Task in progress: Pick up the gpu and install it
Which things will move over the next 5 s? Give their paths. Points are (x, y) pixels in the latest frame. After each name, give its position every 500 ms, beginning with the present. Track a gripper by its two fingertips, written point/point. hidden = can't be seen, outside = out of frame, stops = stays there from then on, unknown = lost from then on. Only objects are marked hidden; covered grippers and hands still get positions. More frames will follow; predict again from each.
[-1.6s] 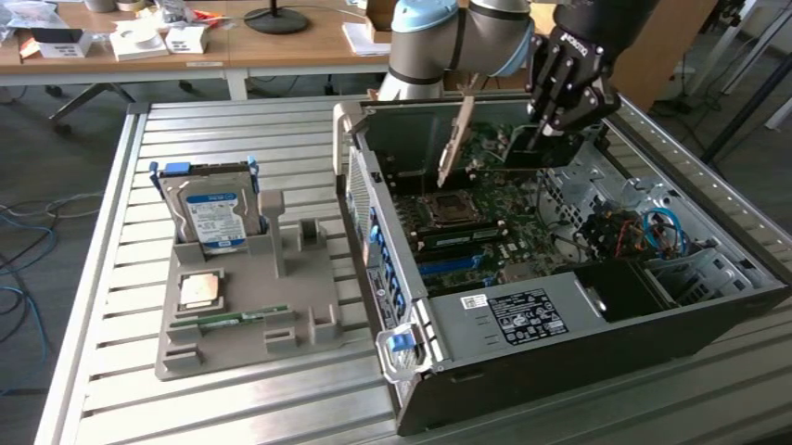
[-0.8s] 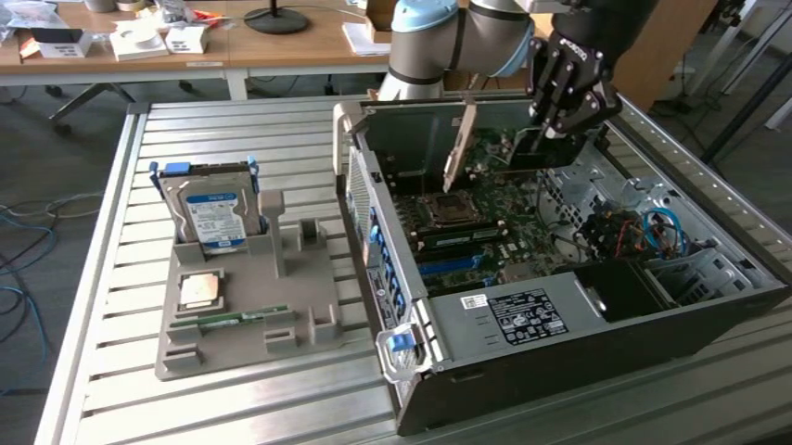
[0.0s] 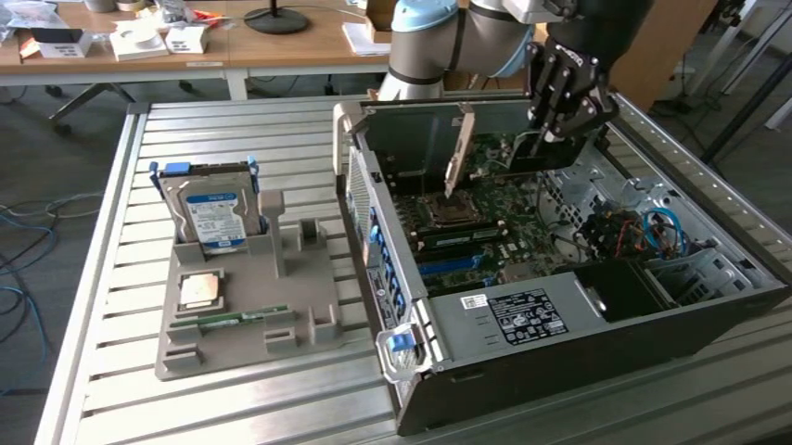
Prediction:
graphics card with metal bracket: (520, 148) (515, 152) (511, 155) (509, 157) (507, 161) (505, 164) (504, 166) (503, 169) (502, 172) (500, 176) (498, 182)
gripper: (533, 140)/(539, 149) (526, 143)/(533, 153) (523, 147)/(530, 156) (522, 150)/(528, 159) (520, 153)/(526, 162) (519, 156)/(525, 166) (517, 160)/(523, 170) (517, 162)/(522, 171) (516, 163)/(522, 172) (514, 168)/(519, 178) (512, 174)/(517, 183)

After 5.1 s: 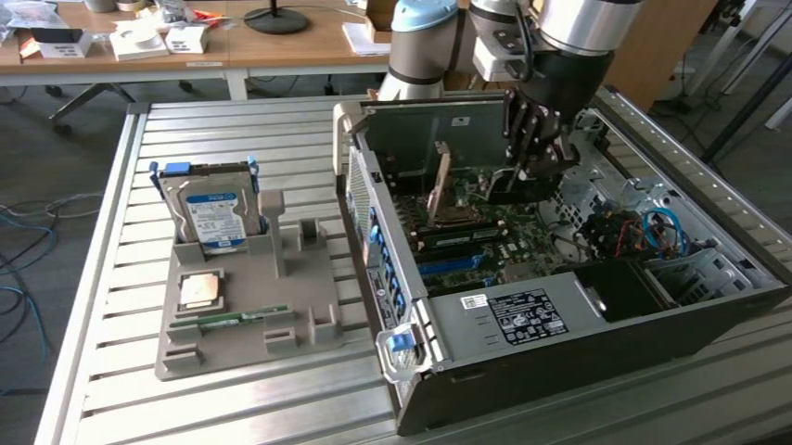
graphics card with metal bracket: (497, 183) (496, 186) (495, 190) (494, 192) (493, 195) (491, 198) (490, 201) (489, 205) (487, 208) (486, 212) (485, 215)
gripper: (511, 175)/(516, 184) (509, 180)/(513, 190) (508, 181)/(513, 191) (508, 183)/(513, 193) (508, 186)/(513, 195) (507, 188)/(512, 198) (506, 193)/(511, 202) (504, 197)/(509, 207) (502, 202)/(507, 211) (500, 206)/(505, 215) (499, 210)/(503, 219)

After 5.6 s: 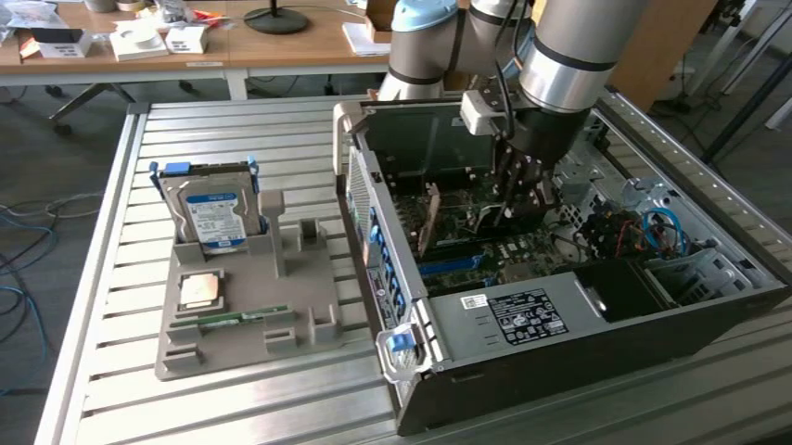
graphics card with metal bracket: (484, 216) (478, 218) (473, 219) (472, 221) (471, 223) (469, 225) (467, 227) (464, 229) (461, 230) stops
gripper: (498, 211)/(503, 220) (492, 212)/(496, 221) (488, 212)/(493, 222) (488, 213)/(492, 223) (486, 216)/(490, 226) (483, 220)/(488, 230) (481, 224)/(485, 233) (480, 224)/(485, 233) (476, 225)/(480, 234) stops

